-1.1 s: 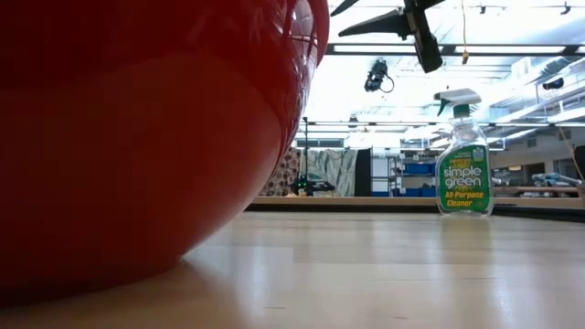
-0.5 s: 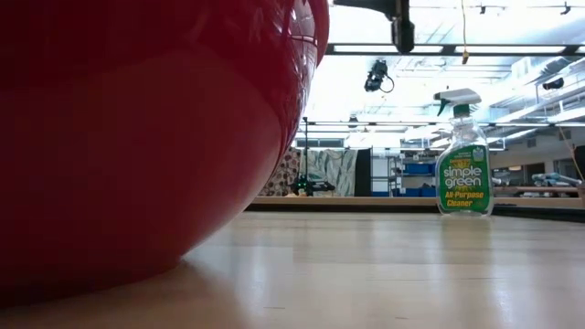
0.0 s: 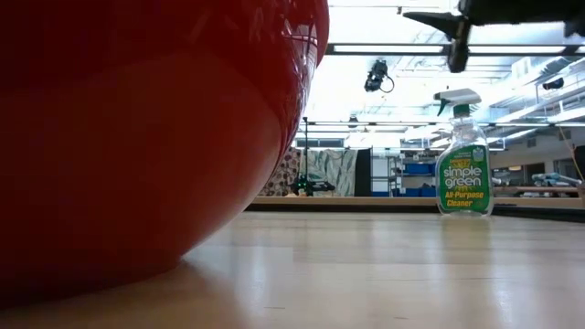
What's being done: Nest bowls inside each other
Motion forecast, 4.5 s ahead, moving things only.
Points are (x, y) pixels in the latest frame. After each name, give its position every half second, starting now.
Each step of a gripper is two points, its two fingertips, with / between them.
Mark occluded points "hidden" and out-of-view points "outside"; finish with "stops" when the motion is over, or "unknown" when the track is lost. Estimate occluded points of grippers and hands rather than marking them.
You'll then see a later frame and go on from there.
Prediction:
robot's left gripper: (197, 20)/(191, 4) (182, 73)/(182, 63) (170, 93)/(170, 84) (170, 113)/(171, 104) stops
robot's right gripper: outside/(401, 13) (446, 26)/(443, 39) (456, 51)/(454, 64) (448, 89)/(447, 101) (448, 87)/(447, 99) (447, 97)/(448, 103) stops

